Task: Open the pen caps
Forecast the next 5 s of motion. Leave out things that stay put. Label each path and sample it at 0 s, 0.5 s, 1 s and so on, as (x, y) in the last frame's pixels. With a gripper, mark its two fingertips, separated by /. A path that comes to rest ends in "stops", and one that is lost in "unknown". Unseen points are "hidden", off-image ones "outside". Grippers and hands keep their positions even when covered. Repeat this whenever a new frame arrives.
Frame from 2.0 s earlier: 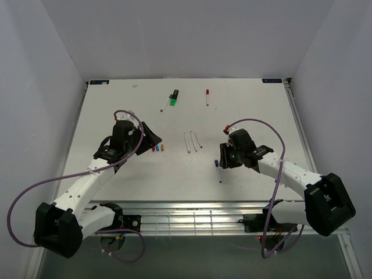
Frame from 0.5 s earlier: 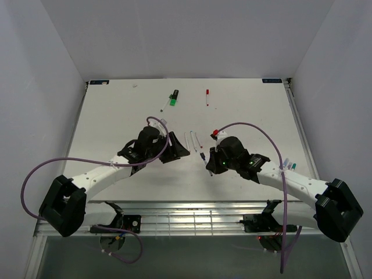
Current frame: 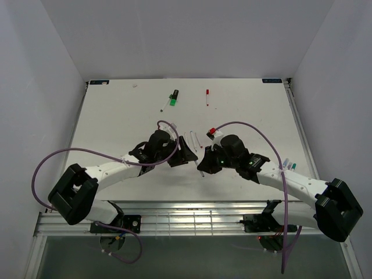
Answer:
white pen with dark blue tip: (199, 166) (195, 166) (192, 167) (192, 166) hidden hidden (192, 170) (206, 138) hidden (208, 137) (206, 139)
robot's left gripper: (188, 161)/(197, 158) (193, 158)/(197, 157) (194, 158)/(195, 157) (193, 156)/(195, 156) (185, 151)/(187, 150) (177, 146)/(179, 145) (162, 131)/(163, 130) (145, 144)/(147, 143) (146, 152)/(148, 151) (145, 150)/(149, 148) (142, 150)/(150, 145)
robot's right gripper: (198, 167)/(198, 167) (194, 167)/(194, 167) (191, 167)/(192, 167) (186, 170)/(188, 169) (182, 162)/(183, 162) (176, 158)/(177, 158) (187, 175)/(187, 175) (205, 137)/(205, 137) (207, 137)/(208, 137) (204, 138)/(206, 138) (202, 138)/(206, 137)

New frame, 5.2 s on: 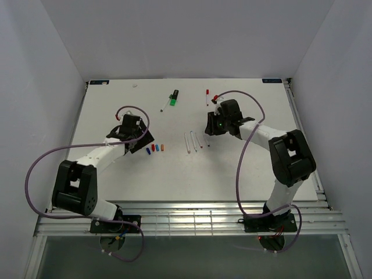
white pen with red tip: (208, 98) (208, 98) (208, 98) (208, 98) (207, 99) (206, 102) (199, 122) (185, 146) (183, 150) stops
red pen cap: (208, 92) (208, 92) hidden hidden hidden (203, 95) (194, 114) (179, 138) stops
robot's left gripper: (140, 146)/(152, 139) (144, 138)/(156, 130) (148, 138)/(160, 130) (151, 138)/(162, 131) (151, 139)/(162, 132) (152, 141)/(163, 133) (163, 139)/(172, 131) (174, 140)/(182, 132) (177, 141)/(182, 136) (178, 139)/(180, 138) (180, 137)/(181, 136)
robot's right gripper: (206, 131)/(211, 130) (220, 100)/(228, 99) (209, 94)/(218, 93) (203, 100)/(211, 98) (206, 100)/(208, 100) (208, 104)/(208, 104) (197, 124)/(197, 124) (185, 148)/(186, 147) (183, 150)/(183, 150) (180, 149)/(180, 149) (180, 148)/(184, 145)

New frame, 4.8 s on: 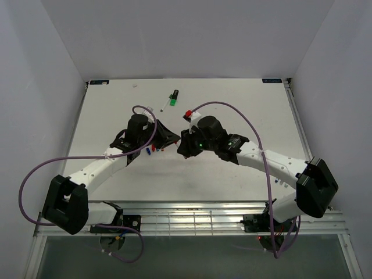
white pen with red tip: (180, 149) (182, 146) (180, 144) (177, 142) (186, 149) (203, 149) (220, 140) (218, 139) (216, 139) (214, 139) (212, 139)
red pen cap: (174, 141) (177, 137) (175, 135) (171, 134) (158, 121) (147, 127) (143, 152) (145, 151) (146, 149) stops
robot's left gripper: (178, 139)/(180, 138) (183, 132)/(184, 132) (180, 132)/(181, 131) (171, 133)/(173, 131) (155, 104)/(156, 103) (144, 135)/(146, 134) (142, 152)/(144, 151) (144, 150)/(146, 149) (141, 151)/(148, 145) (136, 142)/(150, 132) (158, 101)/(166, 98)
robot's right gripper: (178, 150)/(182, 148) (180, 145)/(181, 145) (177, 144)/(177, 144) (176, 143)/(177, 143) (183, 165)/(183, 165) (206, 137)/(207, 137) (219, 140)/(219, 140) (216, 139)/(216, 139) (214, 139)/(215, 139) (210, 139)/(211, 139) (208, 135)/(216, 134)

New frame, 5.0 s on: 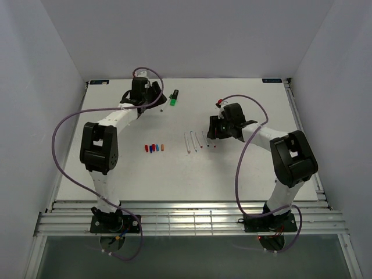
white pen with green tip: (166, 103) (166, 103) (166, 103) (166, 103) hidden (166, 103) (165, 103) (164, 102) (158, 105) (157, 89) (160, 105)
green pen cap: (170, 96) hidden hidden hidden (170, 96) (170, 96) (170, 96) (167, 95) (159, 98) (158, 79) (162, 94)
robot's left gripper: (156, 102)/(166, 99) (170, 101)/(178, 100) (172, 101)/(180, 101) (170, 100)/(179, 100) (155, 97)/(163, 97) (157, 101)/(164, 101) (159, 106)/(165, 106) (161, 107)/(163, 107) (157, 109)/(158, 109) (156, 97)/(157, 96) (162, 127)/(163, 127)
robot's right gripper: (208, 136)/(216, 135) (210, 135)/(219, 134) (210, 135)/(219, 133) (211, 135)/(219, 134) (210, 135)/(219, 133) (210, 135)/(218, 134) (210, 135)/(218, 134) (210, 135)/(218, 133) (210, 135)/(218, 133) (198, 133)/(204, 132) (173, 131)/(177, 130)

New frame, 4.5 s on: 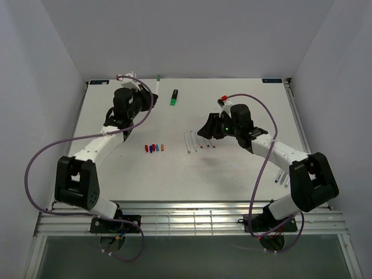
white pen with green tip: (157, 88) (161, 106) (164, 124) (164, 131) (163, 135) (165, 146) (163, 147) hidden hidden (217, 135) (218, 138)
green pen cap: (158, 78) (162, 95) (167, 113) (166, 119) (163, 123) (162, 133) hidden hidden hidden hidden hidden
robot's left gripper: (156, 97)/(157, 96) (162, 127)/(163, 127) (162, 134)/(163, 134) (162, 137)/(163, 136) (157, 137)/(164, 135) (159, 130)/(165, 128) (165, 131)/(165, 131) (159, 127)/(159, 127) (151, 129)/(151, 129) (143, 150)/(143, 150) (139, 151)/(142, 150)
robot's right gripper: (198, 133)/(204, 132) (173, 131)/(177, 130) (167, 128)/(171, 128) (161, 129)/(163, 129) (161, 133)/(161, 133) (161, 145)/(162, 145) (161, 146)/(161, 145) (160, 142)/(161, 142) (193, 140)/(194, 140) (215, 130)/(216, 130) (215, 134)/(216, 134)

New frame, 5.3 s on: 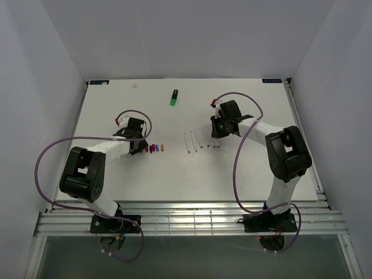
black highlighter with green cap: (174, 98) (174, 98) (174, 98) hidden hidden hidden hidden (177, 98) (185, 121) (186, 130) (186, 132)
robot's left gripper: (136, 149)/(143, 146) (132, 148)/(145, 140) (143, 113)/(158, 108) (165, 99)/(178, 99) (167, 98)/(179, 99) (174, 102)/(181, 103) (173, 101)/(176, 102) (170, 105)/(173, 105) (181, 133)/(185, 133) (180, 139)/(184, 140) (182, 140)/(185, 141)
robot's right gripper: (213, 135)/(214, 135) (211, 136)/(216, 135) (210, 132)/(217, 130) (209, 124)/(217, 122) (211, 124)/(218, 122) (212, 122)/(219, 121) (212, 123)/(219, 121) (202, 126)/(209, 125) (190, 128)/(195, 128) (186, 130)/(191, 131) (184, 133)/(189, 135)

